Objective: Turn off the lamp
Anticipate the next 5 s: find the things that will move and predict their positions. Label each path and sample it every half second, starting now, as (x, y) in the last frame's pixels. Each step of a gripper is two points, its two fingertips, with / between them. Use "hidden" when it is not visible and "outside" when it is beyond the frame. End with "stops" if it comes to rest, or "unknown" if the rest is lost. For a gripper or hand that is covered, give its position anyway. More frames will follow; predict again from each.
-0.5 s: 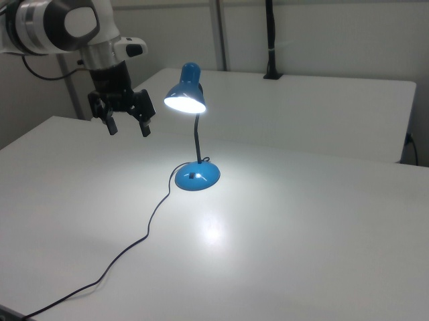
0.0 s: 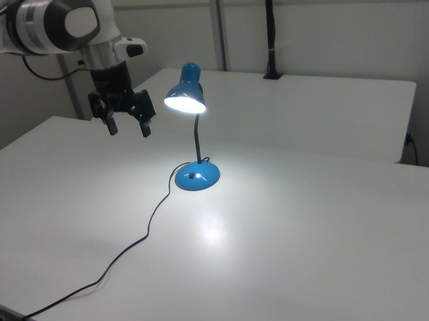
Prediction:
gripper: (147, 135)/(118, 134) (147, 136)/(119, 135) (136, 144)/(129, 143) (133, 146)/(133, 146) (149, 161)/(149, 161) (173, 174)/(173, 174) (186, 180)/(186, 180) (193, 177)/(193, 177) (193, 177)/(192, 177) (193, 177)/(193, 177) (190, 185)/(190, 185)

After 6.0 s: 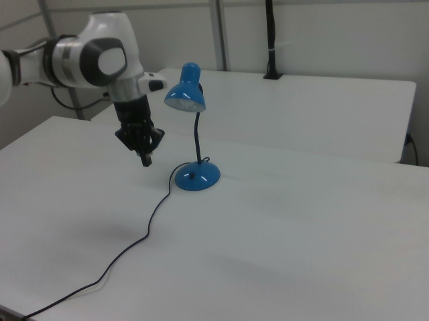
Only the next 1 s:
gripper: (150, 165)/(149, 165) (145, 142)/(137, 141) (158, 133)/(129, 133)

